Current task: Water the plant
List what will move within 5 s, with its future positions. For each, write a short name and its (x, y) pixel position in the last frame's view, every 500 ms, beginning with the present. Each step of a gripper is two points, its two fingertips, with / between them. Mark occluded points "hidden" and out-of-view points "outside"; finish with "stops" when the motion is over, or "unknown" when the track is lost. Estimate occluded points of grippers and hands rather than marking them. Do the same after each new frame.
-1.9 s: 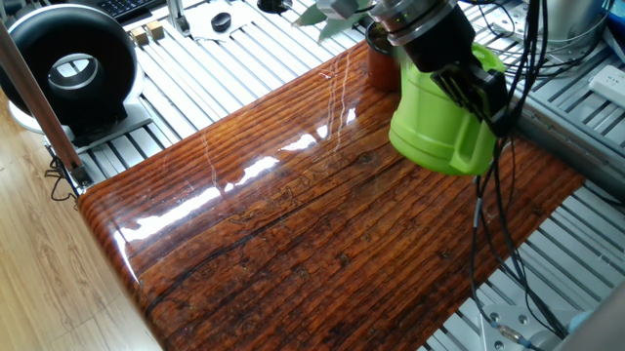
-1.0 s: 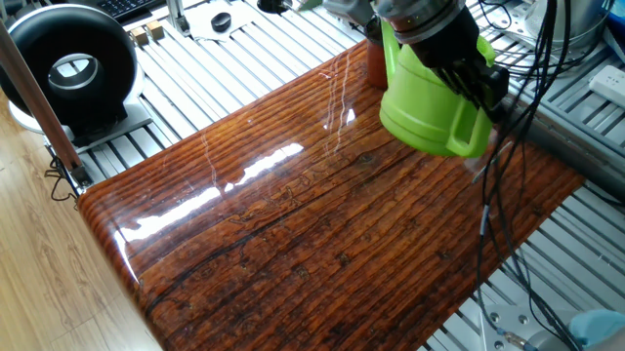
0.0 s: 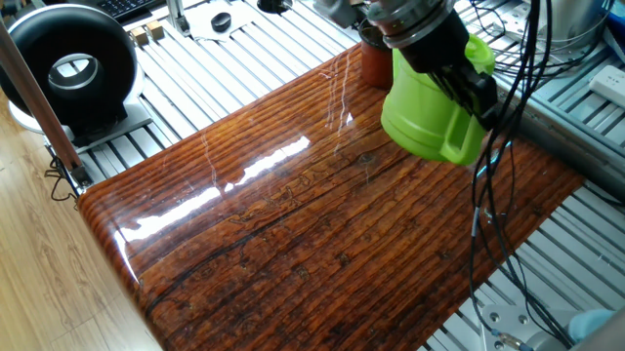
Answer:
green watering can: (436, 92) (434, 97) (433, 95) (433, 100) (433, 102) (427, 104) (424, 106) (424, 109) (428, 112) (434, 110) (442, 110)
potted plant: (378, 36) (377, 36) (377, 36) (377, 37) (377, 37) (377, 37) (376, 37) (377, 38) (382, 38) (387, 38) (391, 39)
gripper: (496, 114)/(495, 114) (492, 119)/(491, 119) (490, 118)/(489, 118) (492, 125)/(492, 124) (493, 125)/(492, 124) (482, 133)/(482, 132) (471, 139)/(470, 138) (465, 144)/(465, 144) (469, 148)/(469, 148) (480, 143)/(480, 142) (491, 141)/(490, 140)

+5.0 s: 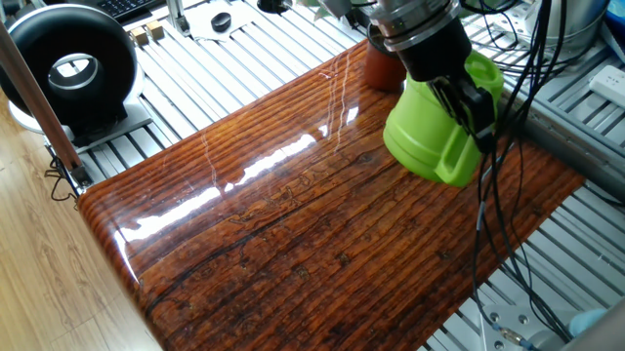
green watering can: (442, 110) (446, 112) (437, 109) (431, 106) (432, 102) (437, 99) (445, 94) (453, 88) (466, 81) (476, 75) (481, 72)
potted plant: (391, 39) (394, 40) (381, 40) (377, 40) (377, 40) (377, 40) (381, 41) (386, 42) (390, 44) stops
gripper: (491, 141)/(490, 140) (495, 141)/(494, 141) (488, 137)/(488, 137) (477, 134)/(477, 134) (479, 132)/(479, 131) (485, 128)/(485, 127) (491, 126)/(491, 125) (499, 122)/(499, 121) (511, 116)/(510, 115) (520, 111)/(520, 111) (526, 106)/(526, 105)

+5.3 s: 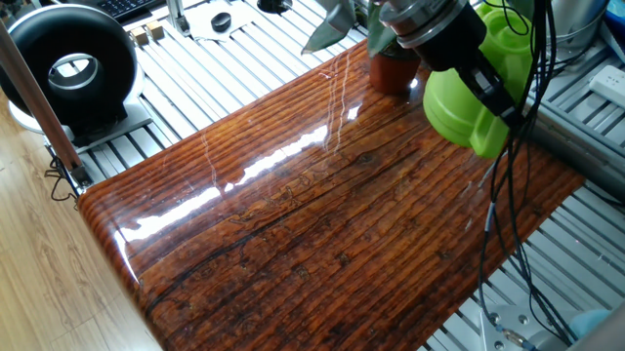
green watering can: (479, 75) (481, 72) (473, 74) (462, 79) (465, 83) (473, 90) (473, 91) (477, 90) (481, 90) (482, 87) (469, 89)
gripper: (524, 111)/(523, 110) (526, 106)/(526, 106) (520, 104)/(519, 104) (511, 108)/(510, 107) (516, 114)/(516, 113) (526, 116)/(525, 115) (524, 118)/(523, 118) (523, 118)/(522, 117) (532, 116)/(532, 115) (528, 118)/(528, 118) (507, 122)/(506, 122)

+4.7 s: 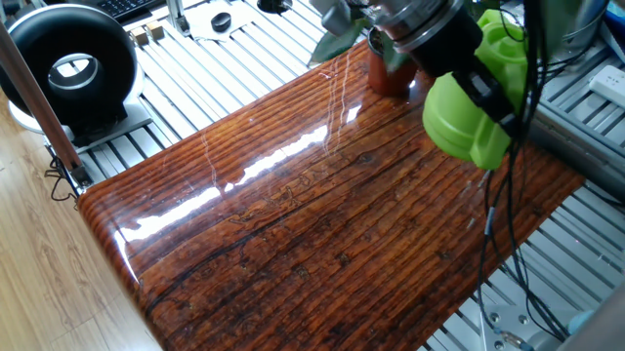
green watering can: (479, 87) (462, 91) (446, 96) (436, 98) (440, 98) (448, 96) (458, 94) (453, 94) (440, 93) (435, 91) (436, 87)
gripper: (524, 119)/(524, 118) (504, 123)/(503, 122) (476, 137)/(476, 137) (460, 147)/(460, 146) (461, 146)/(461, 146) (474, 142)/(474, 141) (490, 140)/(490, 140) (476, 145)/(476, 145) (465, 144)/(464, 143) (449, 144)/(449, 144) (447, 139)/(446, 139)

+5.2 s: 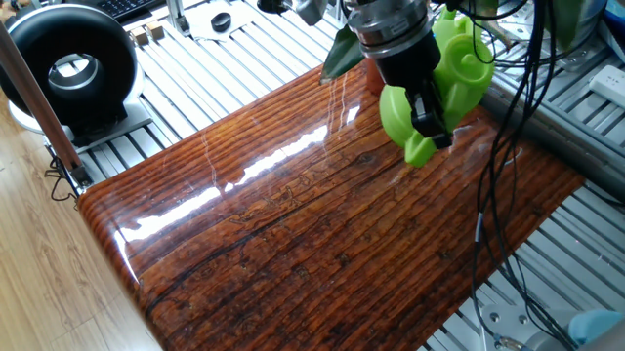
green watering can: (436, 86) (448, 80) (455, 63) (458, 62) (459, 65) (460, 65) (462, 48) (468, 36) (466, 20) (464, 16) (463, 13)
gripper: (458, 138)/(458, 137) (472, 129)/(472, 128) (487, 110)/(487, 109) (510, 100)/(510, 100) (521, 101)/(520, 100) (535, 88)/(535, 88) (553, 58)/(552, 58) (562, 39)/(561, 38) (562, 22)/(561, 22) (560, 16)/(558, 15) (554, 16)/(553, 16)

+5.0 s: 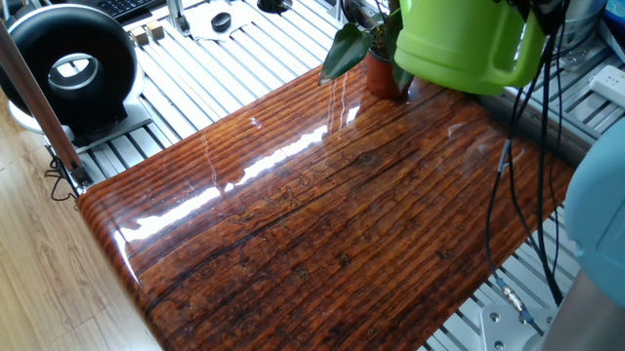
green watering can: (463, 13) (455, 12) (452, 19) (447, 29) (449, 26) (453, 20) (454, 25) (461, 28) (463, 28) (467, 25) (475, 20)
gripper: (555, 15)/(554, 15) (544, 20)/(543, 20) (538, 32)/(537, 32) (529, 44)/(528, 44) (530, 38)/(529, 38) (530, 30)/(529, 30) (531, 35)/(530, 35) (539, 37)/(538, 37) (544, 34)/(543, 34) (553, 25)/(552, 25) (557, 20)/(556, 20)

